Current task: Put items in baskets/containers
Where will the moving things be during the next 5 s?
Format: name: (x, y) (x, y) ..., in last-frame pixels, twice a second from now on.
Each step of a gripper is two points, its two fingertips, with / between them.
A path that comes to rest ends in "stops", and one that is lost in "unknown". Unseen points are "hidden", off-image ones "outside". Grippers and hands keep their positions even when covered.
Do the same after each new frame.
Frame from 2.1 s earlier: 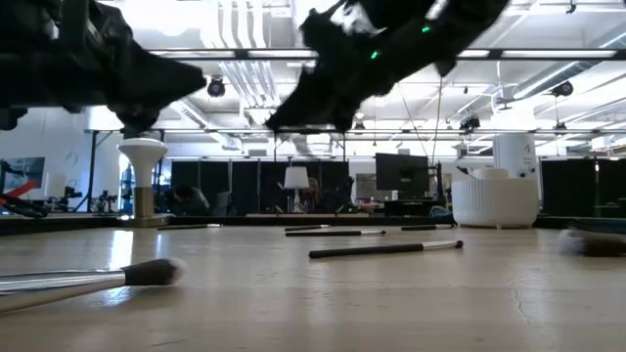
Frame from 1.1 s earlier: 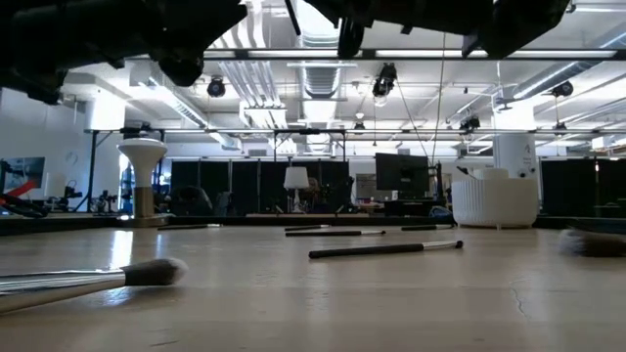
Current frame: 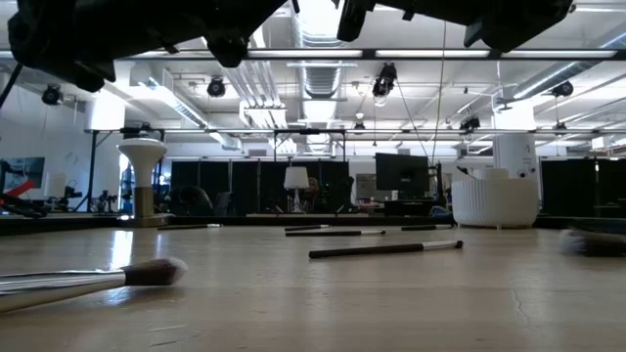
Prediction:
thin black makeup brush: (294, 2) (293, 2) (291, 2) (288, 2) (285, 2) (285, 2) hidden hidden (286, 24) (324, 37) (362, 49)
robot's left gripper: outside outside outside outside outside outside outside (291, 21)/(291, 21) (292, 47)/(292, 47) (300, 45)/(300, 44) (296, 57)/(297, 52)
robot's right gripper: outside outside outside outside outside outside (291, 17)/(294, 28) (292, 11)/(296, 27) outside outside outside

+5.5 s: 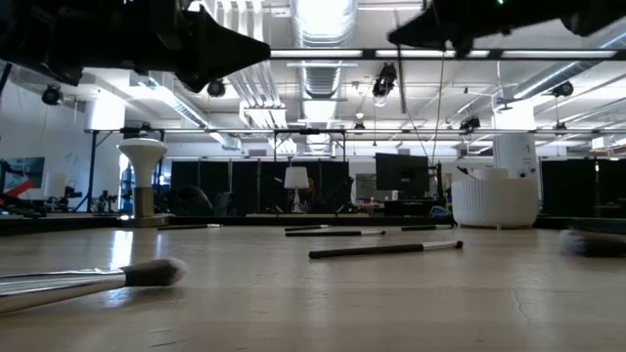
thin black makeup brush: (400, 62) (456, 114) (489, 156) (496, 168) (489, 184) stops
robot's left gripper: (268, 55)/(268, 53) (261, 65)/(261, 65) (261, 70)/(261, 70) (261, 72)/(261, 72) (261, 73)/(261, 73) (233, 101)/(233, 101) (230, 104)/(230, 104) (229, 109)/(229, 109) stops
robot's right gripper: (394, 43)/(394, 44) (450, 102)/(451, 102) (471, 135)/(472, 134) (478, 149)/(482, 148) (471, 146)/(478, 145) (462, 125)/(462, 125) (482, 137)/(482, 137) outside outside outside outside

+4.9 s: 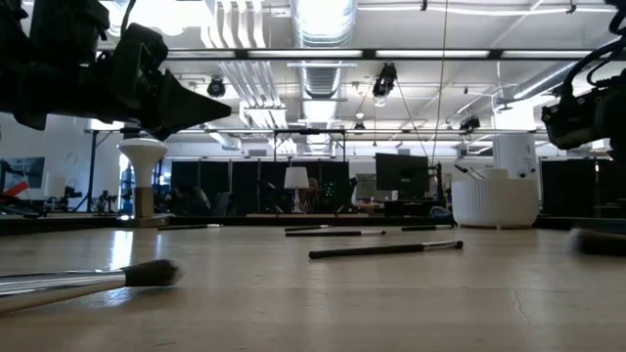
large fluffy black-handled makeup brush: (612, 242) (570, 228) (498, 179) (461, 222) (456, 236) (458, 235) (400, 148) (328, 40) (301, 12) (288, 7) (281, 7)
robot's left gripper: (229, 112)/(229, 112) (229, 112)/(229, 112) (229, 112)/(229, 112) (229, 112)/(229, 112) (229, 112)/(229, 112) (229, 112)/(229, 112) (229, 112)/(229, 112) (243, 85)/(242, 84) (276, 4)/outside outside outside
robot's right gripper: outside (621, 248)/(622, 248) (486, 146)/(486, 147) (501, 189)/(501, 189) (498, 227)/(501, 229) (508, 244)/(509, 244) (472, 220)/(472, 220) (350, 78)/(350, 80) (296, 36)/(297, 38) (293, 33)/(294, 35) (289, 36)/(290, 39)

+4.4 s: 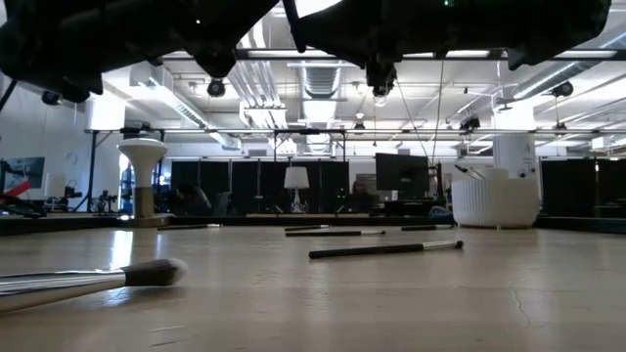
large fluffy black-handled makeup brush: (290, 7) (282, 7) (280, 7) (279, 35) (286, 51) (289, 54) (289, 57) (295, 54) (333, 31) (401, 60) (439, 114)
robot's left gripper: outside outside outside (295, 31)/(295, 27) (304, 50)/(304, 47) (305, 52)/(306, 49) (305, 55)/(305, 52) (304, 58)/(306, 46) (290, 61)/(290, 53) (262, 83)/(263, 76) (263, 89)/(263, 82)
robot's right gripper: (293, 33)/(294, 35) (290, 38)/(291, 40) (288, 41)/(289, 43) (311, 52)/(316, 60) (301, 21)/(313, 42) (250, 6)/(271, 28) (256, 15)/(258, 17) (265, 9)/(265, 9) outside (390, 46)/(390, 46) (426, 106)/(426, 106)

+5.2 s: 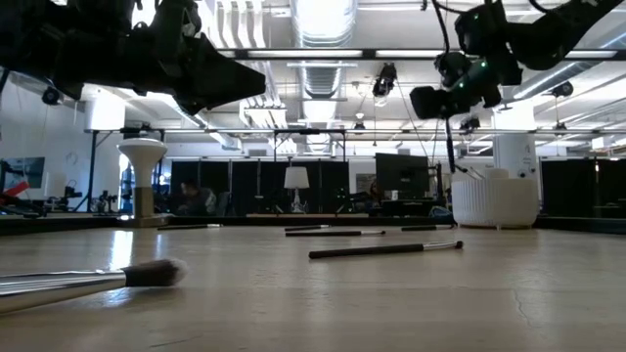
large fluffy black-handled makeup brush: (448, 132) (456, 159) (461, 173) (463, 178) (468, 186) stops
robot's left gripper: (263, 89)/(263, 82) (263, 89)/(263, 82) (263, 89)/(264, 82) (263, 90)/(264, 82) (262, 91)/(264, 84) (261, 100)/(262, 95) (208, 135)/(208, 135) (81, 178)/(81, 178) outside outside outside
robot's right gripper: (432, 118)/(433, 118) (440, 148)/(440, 148) (444, 164)/(444, 164) (443, 160)/(449, 159) (443, 150)/(451, 149) (433, 128)/(433, 128) (410, 80)/(410, 80) stops

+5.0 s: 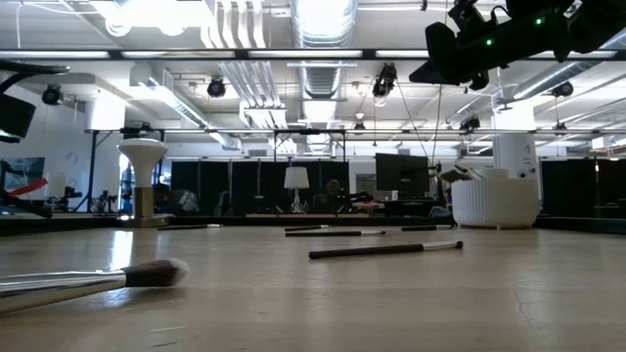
slim black and silver makeup brush: hidden (12, 183) (214, 130) (300, 107) (325, 81) (328, 72) (328, 70) (325, 76) (330, 75) (385, 82) (433, 134)
robot's left gripper: outside (55, 169)/(55, 169) (267, 91)/(267, 91) (319, 63)/(319, 63) (320, 36)/(320, 36) (326, 32)/(326, 32) (327, 30)/(327, 30) (327, 31)/(327, 31) (317, 39)/(317, 35) (281, 89)/(281, 86) (272, 95)/(272, 92)
robot's right gripper: (409, 79)/(410, 79) (409, 78)/(409, 78) (409, 78)/(409, 78) (409, 78)/(409, 78) (392, 61)/(392, 61) (344, 52)/(344, 60) (324, 56)/(327, 65) (321, 54)/(321, 55) (327, 54)/(327, 54) (381, 67)/(382, 68) (430, 126)/(431, 126)

